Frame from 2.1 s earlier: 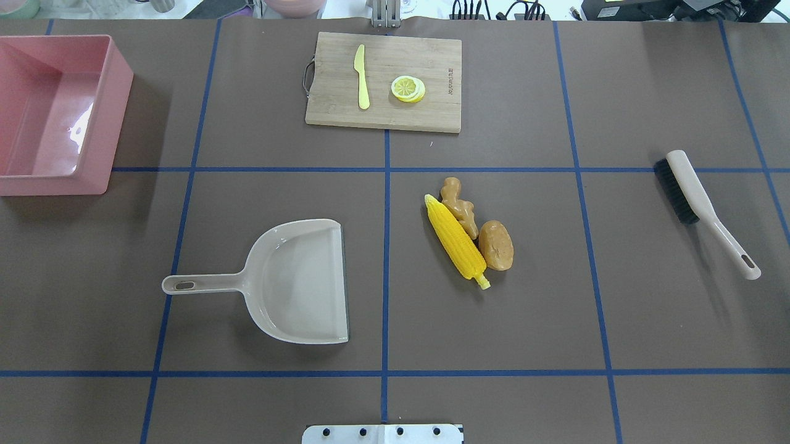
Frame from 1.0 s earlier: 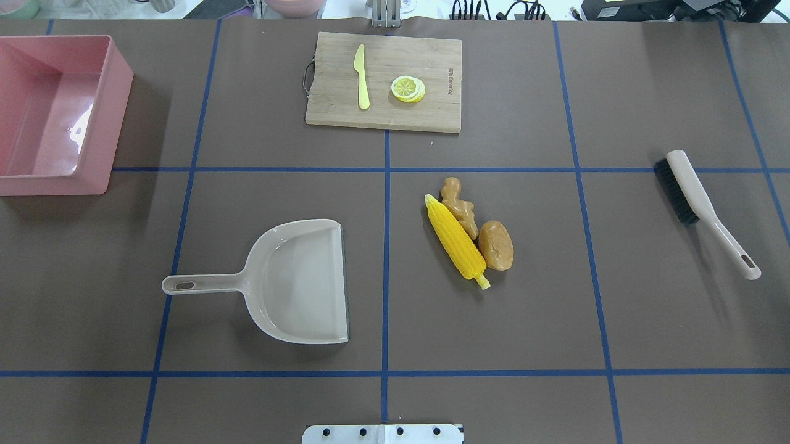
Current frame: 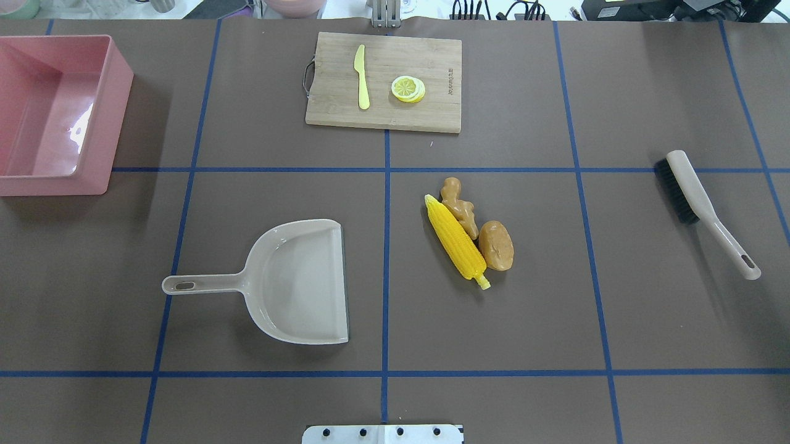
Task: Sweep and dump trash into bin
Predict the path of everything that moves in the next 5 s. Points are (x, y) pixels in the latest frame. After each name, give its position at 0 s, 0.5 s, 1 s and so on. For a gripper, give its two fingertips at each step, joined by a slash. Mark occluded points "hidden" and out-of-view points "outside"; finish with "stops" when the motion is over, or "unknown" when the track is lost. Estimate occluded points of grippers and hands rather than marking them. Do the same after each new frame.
white hand brush with black bristles: (699, 206) (699, 206) (699, 206) (699, 206) (699, 206) (699, 206) (699, 206) (699, 206) (698, 206) (695, 206) (681, 173)
robot's left gripper: outside outside outside outside outside (28, 146)/(65, 168) (96, 164)/(133, 198) (173, 215)/(201, 260) (202, 258)/(224, 307) (211, 262)/(219, 315) (220, 261)/(225, 311)
robot's right gripper: outside (679, 186)/(724, 183) (571, 227)/(618, 223) (571, 228)/(618, 221) (699, 241)/(743, 227) (732, 252)/(776, 238) (726, 249)/(768, 236) (720, 249)/(754, 240) (715, 254)/(745, 245) (714, 257)/(726, 254) (698, 226)/(709, 223)

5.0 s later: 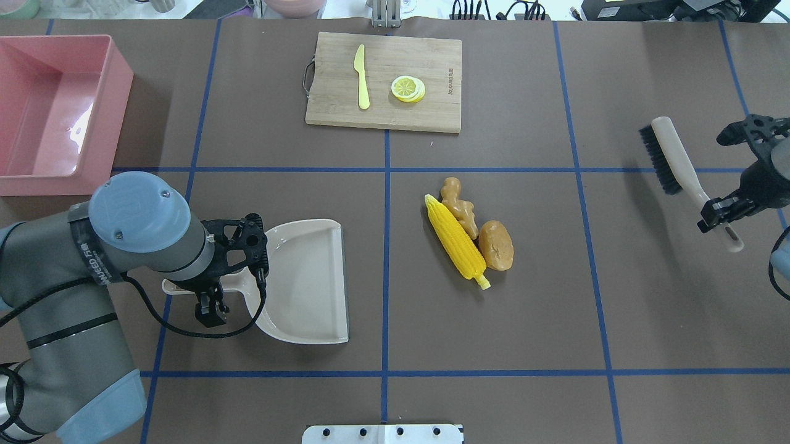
beige dustpan: (284, 282) (284, 282) (284, 282) (284, 283) (286, 284) (297, 267) (325, 244) (348, 229) (366, 225) (374, 234) (381, 243)
white hand brush with black bristles: (683, 175) (655, 143) (655, 125) (660, 120) (642, 128) (605, 165) (596, 181) (579, 195) (552, 221) (522, 233) (492, 244)
yellow corn cob: (456, 241) (456, 241) (456, 241) (456, 241) (456, 241) (456, 241) (456, 241) (456, 241) (452, 241) (440, 244) (427, 246)
brown potato: (496, 245) (496, 245) (496, 245) (496, 245) (496, 245) (496, 245) (496, 245) (496, 245) (491, 246) (474, 250) (457, 253)
robot's left gripper: (219, 261)/(224, 311) (224, 264)/(228, 312) (221, 271)/(224, 319) (217, 280)/(219, 321) (217, 295)/(218, 311) (226, 279)/(226, 296) (256, 251)/(256, 266) (279, 235)/(280, 250) (300, 228)/(302, 243) (311, 237)/(312, 252) (316, 250)/(317, 265)
robot's right gripper: (700, 229)/(711, 226) (670, 196)/(682, 193) (671, 183)/(682, 179) (679, 185)/(691, 183) (656, 189)/(667, 187) (624, 226)/(633, 226) (616, 237)/(626, 237) (593, 248)/(603, 248) (567, 277)/(575, 278) (547, 293)/(556, 292) (509, 299)/(518, 299)

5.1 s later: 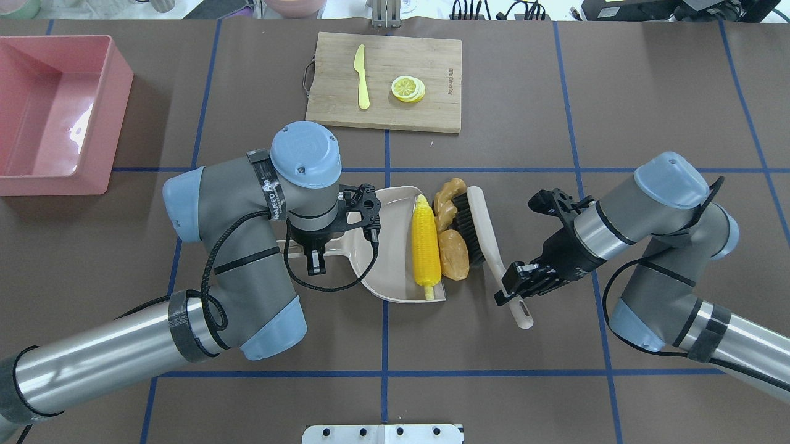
beige dustpan: (383, 245) (383, 245) (381, 246) (380, 247) (380, 247) (380, 247) (377, 247) (374, 248) (371, 248) stops
white hand brush with black bristles: (485, 247) (442, 250) (414, 252) (416, 243) (439, 225) (461, 207) (469, 207) (477, 206) (469, 210) (455, 217) (439, 225)
yellow corn cob: (425, 247) (392, 247) (382, 249) (385, 249) (388, 248) (390, 247) (388, 248) (386, 249) (381, 249) stops
ginger root: (447, 205) (421, 204) (418, 205) (420, 207) (420, 208) (420, 210) (423, 210) (425, 211) (420, 212) (413, 217) (407, 225)
brown potato: (453, 254) (416, 252) (377, 246) (358, 240) (359, 242) (360, 244) (358, 245) (356, 245) (352, 246) stops
robot's left gripper: (316, 250)/(317, 265) (315, 251)/(317, 266) (314, 251)/(315, 266) (313, 252)/(314, 267) (314, 251)/(315, 266) (315, 251)/(316, 266) (313, 253)/(314, 268) (309, 254)/(310, 269) (305, 255)/(306, 270) (299, 255)/(301, 270) (298, 255)/(299, 270)
robot's right gripper: (499, 301)/(508, 301) (445, 303)/(456, 303) (406, 308)/(418, 308) (398, 311)/(410, 312) (405, 305)/(418, 307) (459, 267)/(471, 269) (497, 245)/(507, 244) (494, 255)/(503, 253) (482, 261)/(492, 259) (466, 267)/(476, 265) (451, 278)/(461, 276)

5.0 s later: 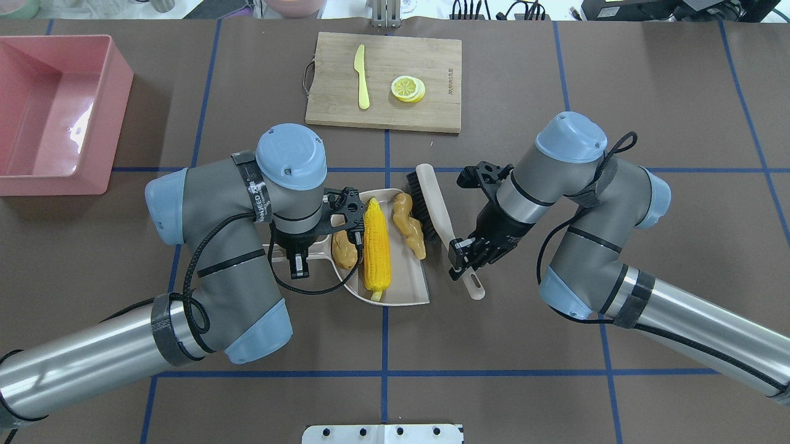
beige dustpan: (367, 248) (367, 248) (369, 247) (378, 242) (388, 234) (397, 226) (386, 179) (369, 118) (275, 41) (178, 6) (89, 8)
white hand brush with black bristles: (439, 224) (429, 241) (426, 254) (445, 259) (492, 251) (540, 243) (594, 222) (649, 198) (670, 187) (687, 196) (692, 201)
yellow corn cob: (377, 249) (376, 249) (382, 247) (392, 242) (402, 235) (411, 228) (400, 179) (382, 117) (291, 41) (200, 7) (112, 3)
ginger root: (407, 224) (399, 235) (402, 245) (414, 247) (424, 240) (434, 232) (425, 185) (410, 124) (321, 39) (247, 2) hidden
brown potato: (347, 247) (346, 246) (352, 244) (364, 240) (373, 232) (383, 225) (370, 181) (349, 126) (254, 51) (156, 16) (74, 11)
robot's left gripper: (298, 255)/(299, 270) (296, 255)/(298, 270) (304, 252)/(305, 267) (317, 245)/(318, 261) (323, 242)/(325, 258) (333, 236)/(335, 251) (350, 225)/(354, 240) (317, 162)/(323, 177) (220, 87)/(231, 100) (122, 69)/(138, 78) (56, 68)/(73, 73)
robot's right gripper: (452, 277)/(462, 275) (438, 295)/(449, 292) (431, 312)/(442, 310) (443, 320)/(455, 318) (469, 319)/(481, 318) (530, 313)/(545, 314) (621, 280)/(637, 281) (673, 257)/(688, 255) (673, 232)/(686, 231) (697, 249)/(711, 248) (700, 252)/(715, 251)

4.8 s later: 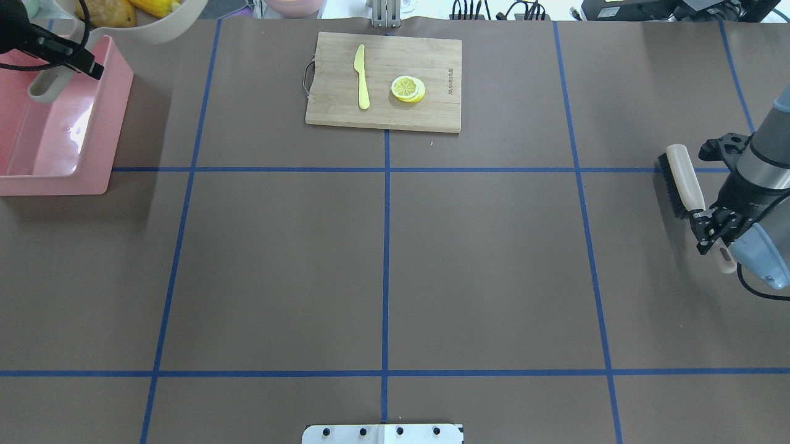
beige dustpan: (117, 6) (33, 12) (8, 37) (5, 82) (11, 127) (21, 141) (24, 143) (20, 139) (15, 134) (11, 122) (11, 103)
white hand brush with black bristles: (691, 201) (692, 202) (690, 210) (691, 218) stops
yellow corn cob: (153, 2) (31, 4) hidden hidden (2, 123) (8, 127) (11, 129) hidden hidden hidden hidden
ginger root: hidden hidden hidden hidden (12, 111) (24, 115) (33, 114) (46, 111) (59, 108) (67, 106) (67, 106)
brown potato: (106, 9) (10, 15) hidden hidden hidden hidden hidden hidden hidden hidden hidden
robot's left gripper: (81, 69)/(98, 75) outside/(3, 83) outside outside outside outside outside outside outside outside outside
robot's right gripper: (700, 251)/(714, 251) (700, 253)/(715, 252) (698, 253)/(717, 252) (688, 250)/(729, 248) (707, 219)/(758, 218) (789, 178)/outside outside outside stops

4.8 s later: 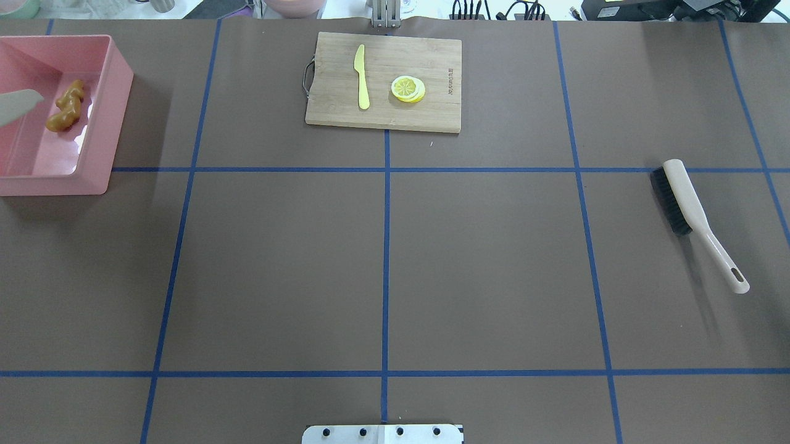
beige dustpan: (10, 107) (12, 94) (12, 94) (12, 87) (14, 90) (16, 94) (17, 98) (19, 104) (20, 110) stops

